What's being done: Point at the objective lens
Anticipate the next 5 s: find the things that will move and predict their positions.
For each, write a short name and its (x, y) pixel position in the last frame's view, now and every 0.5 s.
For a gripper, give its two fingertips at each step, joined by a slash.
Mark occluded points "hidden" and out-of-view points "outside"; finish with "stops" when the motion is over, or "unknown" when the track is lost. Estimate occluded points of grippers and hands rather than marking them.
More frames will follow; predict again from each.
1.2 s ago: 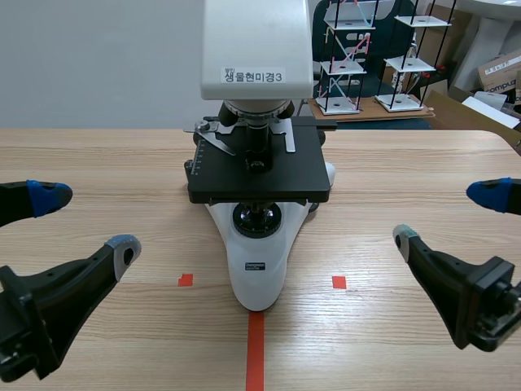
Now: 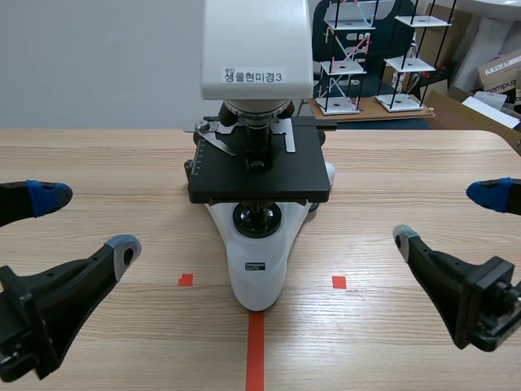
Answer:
robot's left gripper: (66, 198)/(123, 235) (66, 198)/(123, 235) (88, 184)/(88, 184) (142, 159)/(142, 159) (189, 149)/(189, 149) (227, 148)/(227, 148) (227, 155)/(227, 155) stops

